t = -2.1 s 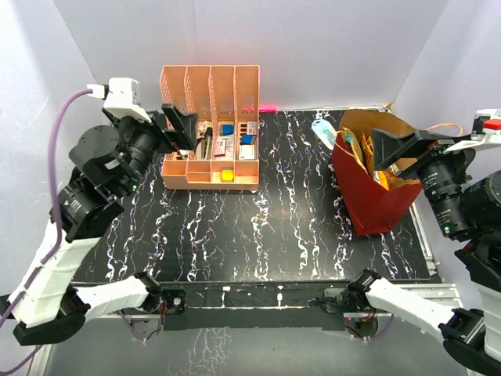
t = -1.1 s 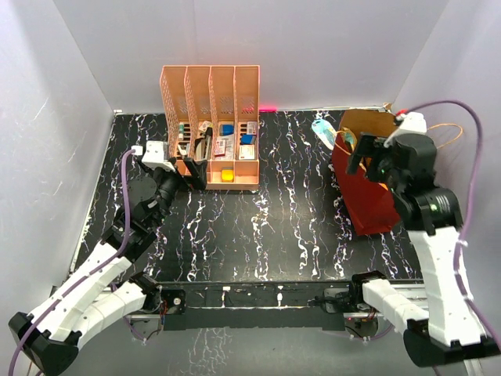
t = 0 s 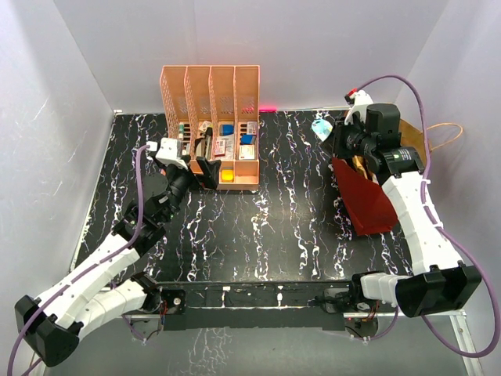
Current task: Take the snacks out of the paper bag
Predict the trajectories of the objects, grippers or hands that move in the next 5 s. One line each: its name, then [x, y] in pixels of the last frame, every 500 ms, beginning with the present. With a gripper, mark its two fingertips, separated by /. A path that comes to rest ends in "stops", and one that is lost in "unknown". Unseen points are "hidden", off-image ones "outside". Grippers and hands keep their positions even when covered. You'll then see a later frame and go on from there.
red paper bag: [377, 170] [361, 174] [341, 180] [341, 180] [341, 180] [341, 180] [341, 180] [341, 180] [340, 181] [341, 179] [345, 173]
orange Kettle chips packet: [374, 164] [359, 168] [338, 175] [337, 175] [337, 175] [337, 175] [337, 175] [337, 175] [336, 176] [337, 175] [344, 171]
gold snack packet: [357, 158] [341, 164] [318, 169] [316, 168] [316, 168] [316, 168] [316, 168] [316, 168] [316, 169] [317, 171] [325, 170]
robot's right gripper: [322, 144]/[324, 144] [297, 154]/[298, 154] [284, 159]/[293, 158] [338, 160]/[371, 158] [379, 152]/[417, 164] [380, 140]/[412, 153] [399, 140]/[423, 155] [389, 140]/[396, 145] [396, 129]/[396, 129] [395, 126]/[395, 126] [392, 116]/[392, 116]

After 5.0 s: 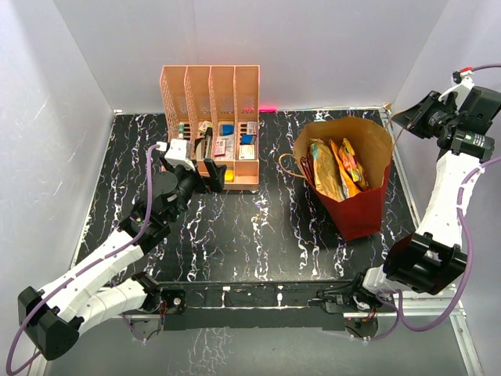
red paper bag: [346, 174] [339, 175] [332, 177] [328, 182] [323, 189] [322, 190] [322, 192] [322, 193] [321, 196] stops
colourful Fox's candy packet: [353, 163] [350, 164] [347, 164] [340, 167] [330, 171] [329, 172] [329, 174] [329, 176] [328, 180] stops
orange Kettle chips packet: [344, 171] [340, 173] [336, 174] [330, 177] [321, 182] [320, 183] [322, 186] [325, 189] [328, 194] stops
gold snack packet: [326, 170] [322, 174] [319, 177] [312, 181] [304, 187] [302, 188] [303, 190] [307, 195] [311, 204] stops
robot's left gripper: [197, 160]/[224, 164] [199, 161]/[226, 166] [213, 160]/[239, 163] [255, 175]/[271, 176] [277, 196]/[295, 197] [230, 181]/[257, 178] [248, 189]/[259, 186] [274, 210]/[274, 210] [271, 228]/[271, 228] [258, 210]/[275, 213] [298, 202]/[303, 200]
robot's right gripper: [393, 116]/[394, 116] [353, 137]/[353, 137] [341, 149]/[341, 149] [328, 155]/[328, 155] [325, 171]/[325, 171] [328, 172]/[328, 172] [330, 173]/[331, 173] [342, 162]/[342, 162] [333, 174]/[333, 173] [324, 183]/[324, 183] [326, 178]/[327, 178]

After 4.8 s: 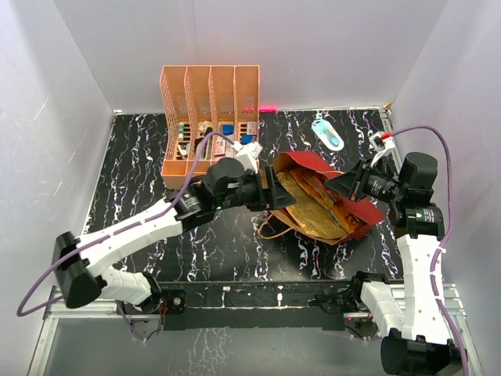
colourful Fox's candy packet: [327, 183] [327, 184] [327, 185] [328, 187] [328, 189] [328, 192] [323, 196] [313, 198] [267, 196] [218, 208] [220, 220]
orange Kettle chips packet: [327, 197] [328, 197] [329, 198] [329, 200] [330, 202] [331, 202] [327, 205] [326, 207] [328, 200] [331, 193] [330, 194]
gold snack packet: [309, 206] [310, 208] [311, 209] [311, 211] [311, 213] [311, 213] [307, 216] [306, 216] [308, 210] [310, 205] [310, 205]
robot's left gripper: [280, 201]/[294, 200] [303, 200]/[305, 199] [308, 189]/[311, 188] [310, 189]/[316, 185] [310, 188]/[321, 182] [315, 187]/[324, 183] [315, 186]/[315, 186] [313, 188]/[313, 188] [275, 191]/[275, 191] [201, 195]/[201, 195] [212, 211]/[212, 211]
robot's right gripper: [326, 180]/[326, 180] [327, 177]/[327, 177] [327, 175]/[327, 175] [330, 171]/[330, 170] [329, 172]/[330, 172] [329, 173]/[330, 172] [332, 176]/[332, 176] [339, 174]/[340, 174] [359, 164]/[360, 165] [362, 169]/[363, 169] [357, 172]/[358, 172]

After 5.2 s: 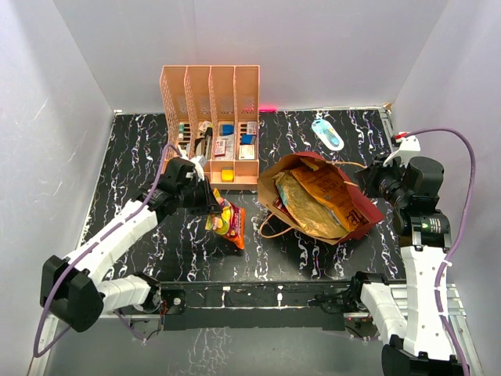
colourful Fox's candy packet: [226, 220] [215, 215] stops
robot's left gripper: [222, 209]/[222, 209] [209, 207]/[209, 207] [203, 209]/[205, 208] [183, 206]/[202, 197] [247, 196]/[264, 202] [298, 200]/[311, 213] [303, 189]/[321, 196] [310, 206]/[326, 201] [318, 201]/[328, 196] [318, 198]/[326, 194] [315, 194]/[315, 194]

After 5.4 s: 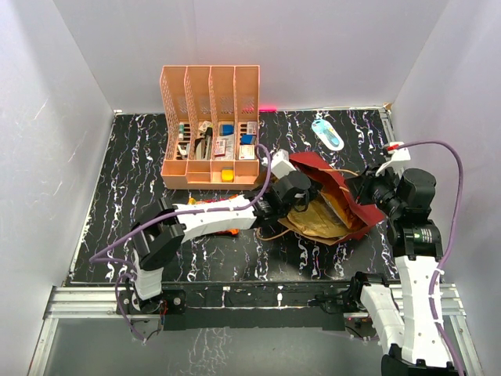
orange Kettle chips packet: [325, 199] [319, 199] [281, 187] [232, 183] [204, 194] [204, 202] [210, 208] [216, 215] [219, 217] stops
robot's left gripper: [319, 183]/[319, 183] [316, 181]/[316, 181] [286, 175]/[286, 175] [217, 167]/[217, 167] [203, 184]/[203, 184] [218, 185]/[218, 185] [206, 200]/[206, 200] [200, 215]/[200, 215] [205, 223]/[205, 223] [204, 242]/[217, 220] [230, 249]/[247, 235]

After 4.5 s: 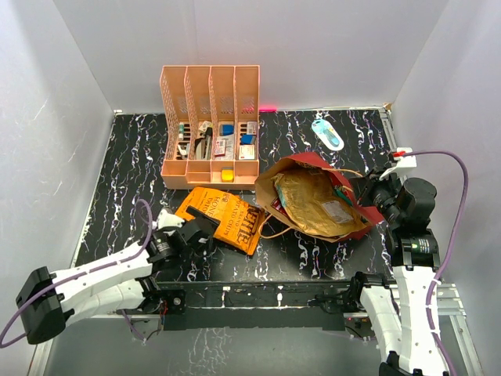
robot's left gripper: [205, 242]/[218, 220] [230, 249]/[247, 235] [247, 232]/[261, 220] [235, 230]/[253, 216] [238, 212]/[256, 217] [292, 197]/[304, 206] [305, 181]/[314, 185] [296, 186]/[312, 203] [297, 178]/[298, 191] [308, 170]/[307, 184] [310, 156]/[311, 170]
robot's right gripper: [351, 177]/[352, 177] [351, 177]/[352, 177] [351, 177]/[352, 177] [351, 177]/[352, 177] [351, 177]/[351, 177] [351, 173]/[351, 173] [350, 165]/[350, 165] stops

